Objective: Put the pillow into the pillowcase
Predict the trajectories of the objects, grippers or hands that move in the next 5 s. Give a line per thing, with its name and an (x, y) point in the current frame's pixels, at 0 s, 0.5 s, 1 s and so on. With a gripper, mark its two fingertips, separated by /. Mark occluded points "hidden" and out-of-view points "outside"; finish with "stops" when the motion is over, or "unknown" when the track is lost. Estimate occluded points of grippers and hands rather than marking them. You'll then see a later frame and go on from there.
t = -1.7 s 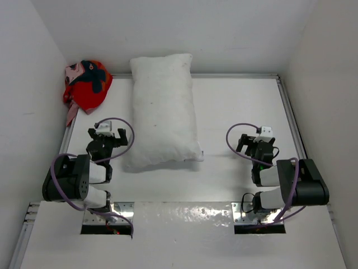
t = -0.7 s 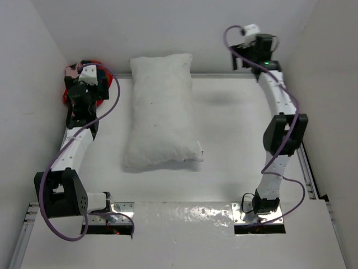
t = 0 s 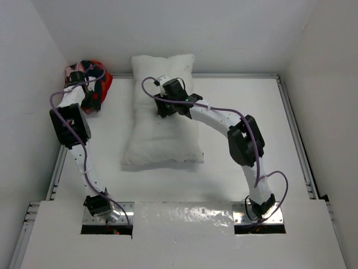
white pillow: (164, 111) (187, 110) (209, 109) (219, 108) stops
red patterned pillowcase: (86, 87) (101, 97) (116, 107) (137, 122) (148, 132) (142, 132) (128, 128) (120, 127) (119, 127) (124, 128) (125, 127)
robot's left gripper: (82, 110)/(99, 111) (96, 109)/(96, 109) (118, 45)/(118, 45) (137, 58)/(146, 63) (138, 112)/(148, 114) (145, 132)/(145, 132) (123, 110)/(130, 112) (126, 94)/(133, 96) (131, 98)/(138, 99) (146, 100)/(146, 100) (146, 92)/(146, 92)
robot's right gripper: (160, 112)/(167, 108) (218, 97)/(219, 96) (192, 89)/(209, 78) (175, 91)/(183, 86) (167, 122)/(177, 118) (160, 148)/(160, 148) (154, 145)/(157, 142) (160, 111)/(160, 111) (158, 113)/(159, 113) (160, 115)/(162, 116) (153, 102)/(158, 104)

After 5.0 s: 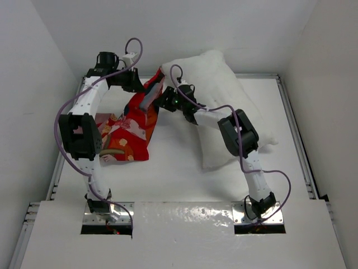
white pillow: (219, 108) (219, 108) (219, 108) (219, 108) (219, 108) (219, 108) (220, 109) (220, 109) (222, 122) (224, 138) (223, 137)
robot's left gripper: (146, 91)/(146, 91) (146, 97)/(146, 97) (145, 94)/(145, 94) (145, 95)/(145, 95) (145, 95)/(145, 95) (144, 94)/(144, 94) (115, 72)/(115, 72) (132, 96)/(132, 96) (128, 87)/(128, 87) (124, 85)/(124, 85) (127, 92)/(127, 92)
robot's right gripper: (153, 102)/(158, 104) (148, 101)/(152, 103) (157, 106)/(160, 107) (140, 106)/(146, 108) (148, 114)/(156, 116) (142, 106)/(142, 106) (170, 107)/(170, 107) (182, 91)/(200, 86) (204, 112)/(204, 112) (205, 134)/(217, 118) (188, 75)/(205, 74)

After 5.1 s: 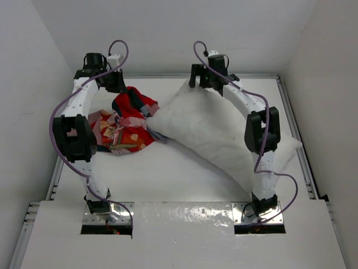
white pillow: (223, 137) (209, 144) (196, 151) (196, 147) (200, 142) (203, 139) (206, 137) (207, 136) (208, 134) (213, 131) (218, 129)
red patterned pillowcase: (124, 124) (123, 124) (122, 125) (123, 126) (123, 124) (125, 122) (127, 122) (126, 122) (121, 123) (129, 118) (136, 114)
robot's left gripper: (127, 92)/(127, 92) (130, 89)/(130, 89) (150, 96)/(150, 96) (146, 104)/(146, 104) (140, 98)/(140, 98) (150, 101)/(150, 101) (152, 102)/(153, 104) (145, 101)/(148, 103) (145, 109)/(146, 109) (142, 110)/(142, 110) (144, 108)/(148, 111)
robot's right gripper: (189, 82)/(206, 82) (194, 96)/(194, 96) (155, 119)/(155, 119) (159, 111)/(159, 111) (169, 102)/(169, 102) (167, 99)/(167, 99) (179, 90)/(193, 86) (167, 113)/(179, 97) (162, 138)/(171, 121) (174, 101)/(174, 101) (179, 94)/(179, 94)

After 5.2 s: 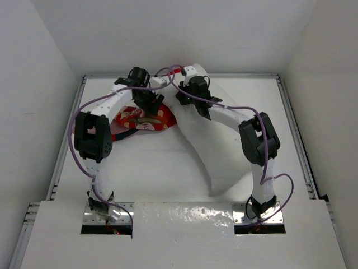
white pillow: (219, 129) (221, 131) (223, 132) (227, 133) (230, 134) (231, 134) (229, 134) (228, 138) (230, 143) (226, 143) (222, 141)
red patterned pillowcase: (134, 114) (130, 109) (129, 108) (124, 110) (124, 110) (126, 110) (126, 113) (125, 119) (127, 122) (125, 121) (124, 121)
robot's left gripper: (148, 110)/(156, 116) (127, 114)/(127, 114) (126, 107)/(131, 112) (140, 99)/(147, 102) (141, 101)/(142, 101) (142, 98)/(142, 98) (154, 98)/(154, 98) (150, 92)/(150, 92) (148, 98)/(148, 98) (149, 107)/(149, 107) (148, 120)/(148, 120)
robot's right gripper: (177, 95)/(177, 95) (183, 104)/(183, 104) (181, 110)/(181, 110) (187, 109)/(187, 109) (189, 112)/(189, 112) (189, 112)/(189, 112) (183, 99)/(183, 99) (185, 117)/(185, 117) (192, 123)/(192, 123) (175, 129)/(175, 129) (178, 117)/(178, 117)

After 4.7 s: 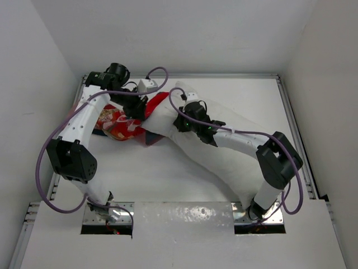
white pillow: (223, 142) (221, 141) (220, 140) (218, 139) (217, 141) (210, 146) (199, 155) (195, 158) (198, 151) (202, 146) (202, 146)
red patterned pillowcase: (124, 120) (124, 122) (125, 122) (125, 122) (123, 121) (122, 120) (119, 124) (118, 127) (121, 116) (129, 107) (129, 106)
robot's left gripper: (145, 120)/(145, 120) (156, 119)/(156, 120) (150, 113)/(156, 119) (151, 106)/(157, 107) (157, 100)/(157, 100) (160, 93)/(160, 93) (162, 95)/(162, 95) (160, 98)/(160, 98) (160, 111)/(161, 111) (139, 103)/(145, 108) (129, 115)/(136, 119)
robot's right gripper: (176, 122)/(176, 122) (172, 121)/(172, 121) (162, 127)/(176, 122) (183, 90)/(199, 88) (187, 92)/(194, 93) (183, 101)/(183, 101) (156, 120)/(156, 120) (152, 126)/(152, 126) (164, 108)/(164, 108) (181, 94)/(193, 93) (149, 135)/(159, 118)

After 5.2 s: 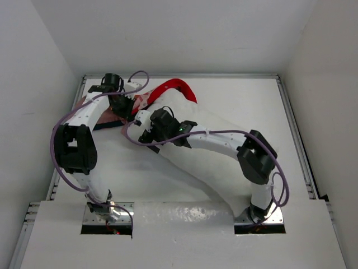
white pillow: (202, 146) (200, 139) (203, 128) (202, 128) (202, 129) (201, 129) (197, 131) (193, 136) stops
red patterned pillowcase: (127, 106) (125, 105) (121, 104) (121, 106) (121, 108) (118, 111) (117, 111) (119, 110) (123, 105) (125, 102) (127, 101)
robot's left gripper: (130, 119)/(131, 120) (126, 111)/(126, 111) (135, 110)/(135, 110) (149, 109)/(150, 112) (147, 93)/(148, 95) (157, 78)/(165, 82) (156, 76)/(156, 76) (170, 79)/(170, 79) (175, 94)/(175, 94) (154, 99)/(154, 99) (130, 128)/(138, 134)
robot's right gripper: (150, 145)/(160, 128) (156, 116)/(156, 116) (154, 95)/(154, 95) (149, 98)/(150, 98) (162, 104)/(162, 104) (181, 78)/(195, 75) (174, 91)/(175, 90) (160, 97)/(160, 97) (177, 83)/(177, 83) (195, 87)/(206, 88) (167, 126)/(181, 112)

